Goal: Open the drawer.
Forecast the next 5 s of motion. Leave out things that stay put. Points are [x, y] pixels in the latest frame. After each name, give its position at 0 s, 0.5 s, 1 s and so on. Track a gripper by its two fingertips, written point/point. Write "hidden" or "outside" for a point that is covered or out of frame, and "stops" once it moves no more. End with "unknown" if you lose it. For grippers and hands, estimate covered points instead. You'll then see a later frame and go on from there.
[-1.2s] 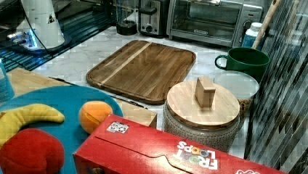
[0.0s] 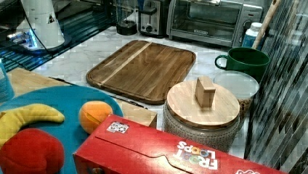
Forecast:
wooden drawer with black handle: [66, 116] [66, 116] [66, 116] [66, 116] [66, 116] [66, 116] [66, 116] [66, 116] [66, 116] [66, 116] [78, 107]
robot gripper: [121, 13]/[141, 9] [122, 27]/[141, 21] [123, 42]/[141, 34] [121, 56]/[139, 47] [117, 71]/[135, 60] [113, 91]/[129, 77] [107, 97]/[124, 84] [101, 99]/[119, 88] [98, 100]/[117, 90] [99, 99]/[119, 90] [110, 89]/[128, 80]

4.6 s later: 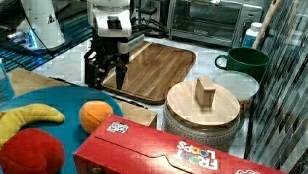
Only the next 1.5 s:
wooden drawer with black handle: [66, 116] [81, 104] [96, 92] [108, 83]
robot gripper: [99, 99]/[119, 89] [113, 86]/[130, 78] [127, 73]/[141, 67] [138, 63]/[149, 58]

